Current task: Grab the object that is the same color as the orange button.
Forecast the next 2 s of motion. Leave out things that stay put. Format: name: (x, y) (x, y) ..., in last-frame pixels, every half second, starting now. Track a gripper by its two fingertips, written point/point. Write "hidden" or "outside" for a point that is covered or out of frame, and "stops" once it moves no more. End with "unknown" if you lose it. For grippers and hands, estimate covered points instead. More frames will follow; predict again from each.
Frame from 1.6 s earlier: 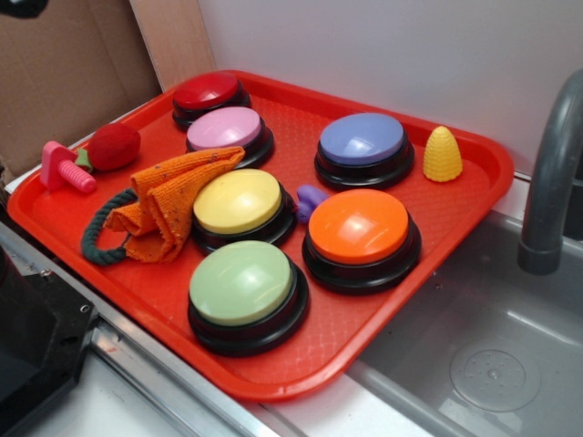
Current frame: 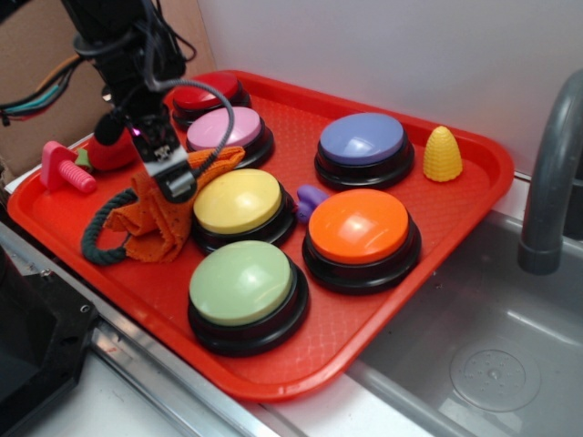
orange cloth: (168, 199) (166, 199) (163, 199) (177, 149) (202, 66)
robot's right gripper: (162, 140)/(188, 181) (168, 171)/(189, 206) (163, 180)/(171, 194) (162, 157)/(171, 166) (185, 35)/(197, 41)

